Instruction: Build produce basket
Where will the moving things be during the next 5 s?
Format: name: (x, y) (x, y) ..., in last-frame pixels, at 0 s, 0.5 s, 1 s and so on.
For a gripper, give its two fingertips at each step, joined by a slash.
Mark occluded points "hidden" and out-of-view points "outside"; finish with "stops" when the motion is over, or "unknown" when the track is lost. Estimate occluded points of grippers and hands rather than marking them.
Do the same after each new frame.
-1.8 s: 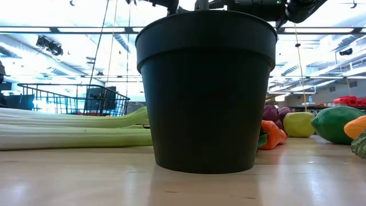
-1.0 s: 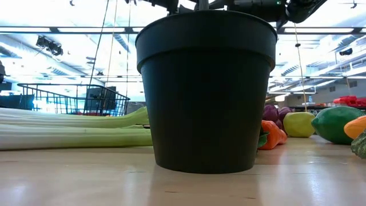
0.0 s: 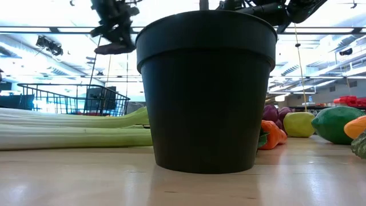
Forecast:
brown sweet potato: (115, 49) (90, 57) hidden hidden hidden hidden hidden hidden hidden hidden hidden
yellow-green apple: (299, 125) (299, 125) (299, 125) (299, 125) (299, 125) (299, 125) (298, 125) (292, 119) (268, 77) (223, 10) (202, 6)
robot's left gripper: (124, 51)/(130, 49) (94, 61)/(103, 61) (99, 64)/(114, 60) (139, 25)/(150, 8) (148, 14)/outside (149, 9)/outside (149, 6)/outside (149, 8)/outside (154, 10)/outside (170, 0)/outside outside
robot's right gripper: (196, 20)/(198, 36) (196, 19)/(198, 35) (198, 25)/(201, 40) (252, 78)/(261, 86) (276, 89)/(292, 96) (290, 104)/(316, 104) (294, 123)/(317, 117) (295, 133)/(313, 129) (267, 83)/(283, 92) outside/(216, 17) outside/(194, 17)

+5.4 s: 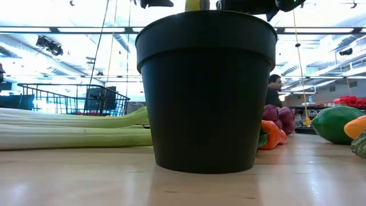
yellow-green apple: (197, 6) (197, 4) (197, 2) (197, 0) hidden hidden hidden hidden hidden hidden (141, 17)
robot's left gripper: (174, 5)/outside (176, 1)/outside outside outside outside (188, 1)/outside outside outside outside outside (141, 11)/(150, 6)
robot's right gripper: outside/(191, 18) outside/(190, 10) outside/(190, 9) outside outside outside outside outside outside outside outside/(189, 9)

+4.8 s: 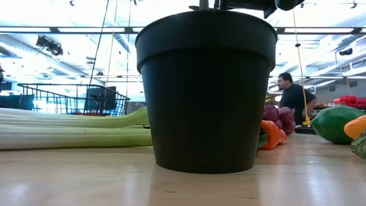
yellow-green apple: hidden (124, 28) (98, 69) (92, 112) (94, 118) stops
robot's left gripper: outside (116, 33)/(129, 29) (90, 43)/(105, 43) (91, 44)/(105, 43) (134, 26)/(145, 9) (150, 2)/outside (152, 1)/outside (153, 0)/outside (152, 2)/outside (152, 2)/outside (150, 4)/outside
robot's right gripper: outside/(188, 3) outside/(192, 20) outside/(192, 19) outside/(193, 22) (194, 13)/(200, 42) (208, 49)/(220, 70) (255, 90)/(271, 96) (289, 100)/(307, 101) (313, 116)/(334, 112) (319, 116)/(340, 108) (329, 117)/(351, 106)

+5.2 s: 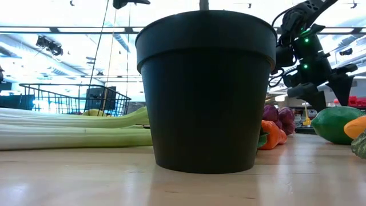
robot's left gripper: (150, 4)/outside (149, 1)/outside (145, 8)/outside (145, 11)/outside (141, 14)/outside (138, 16)/outside (139, 17)/outside (145, 14)/outside (152, 5)/outside (153, 7)/outside (161, 11)/(171, 1)
robot's right gripper: (328, 117)/(350, 106) (339, 117)/(353, 107) (345, 119)/(358, 110) (330, 122)/(345, 115) (342, 133)/(352, 122) (344, 132)/(352, 122) (308, 109)/(317, 104) (237, 57)/(252, 65) (191, 24)/(202, 42) outside/(181, 19) outside/(181, 19)

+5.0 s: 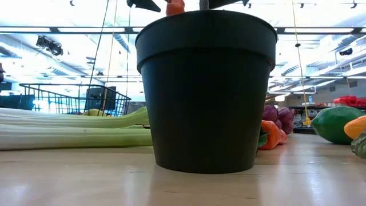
red-orange pepper: (175, 8) (176, 8) (173, 9) (139, 72) (143, 113) (149, 125) stops
robot's left gripper: (161, 11)/(171, 1) (163, 9)/(174, 2) (165, 10)/(177, 4) (165, 6)/outside (161, 18)/(174, 13) (153, 59)/(161, 50) (151, 90)/(157, 82) (150, 109)/(155, 99) (151, 118)/(157, 111) (154, 121)/(160, 115) (154, 122)/(159, 117)
robot's right gripper: outside/(181, 19) outside/(182, 18) outside/(181, 16) outside/(177, 11) outside/(176, 13) outside/(179, 17) outside/(196, 20) outside/(208, 21) (200, 2)/(209, 23) (202, 5)/(211, 26) (203, 6)/(212, 26)

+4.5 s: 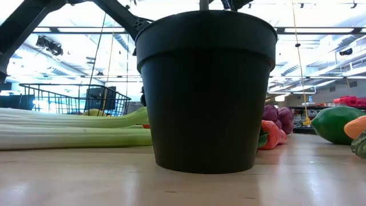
red-orange pepper: (149, 125) (149, 125) (142, 117) (141, 85) (123, 64) (106, 64) (101, 64) (93, 101) (90, 119) stops
robot's left gripper: (154, 121)/(160, 115) (154, 122)/(159, 117) (141, 116)/(145, 111) (141, 83)/(146, 76) (122, 57)/(129, 56) (101, 59)/(109, 61) (99, 58)/(106, 62) (98, 58)/(109, 62) (112, 59)/(127, 57) (154, 71)/(167, 63) (169, 87)/(177, 84)
robot's right gripper: (202, 5)/(211, 26) (203, 6)/(212, 26) (204, 8)/(213, 28) (206, 11)/(215, 31) (206, 11)/(215, 30) (203, 7)/(212, 27) (204, 8)/(212, 27) (205, 11)/(215, 30) (216, 27)/(229, 42) (219, 32)/(234, 46) (220, 32)/(235, 46)

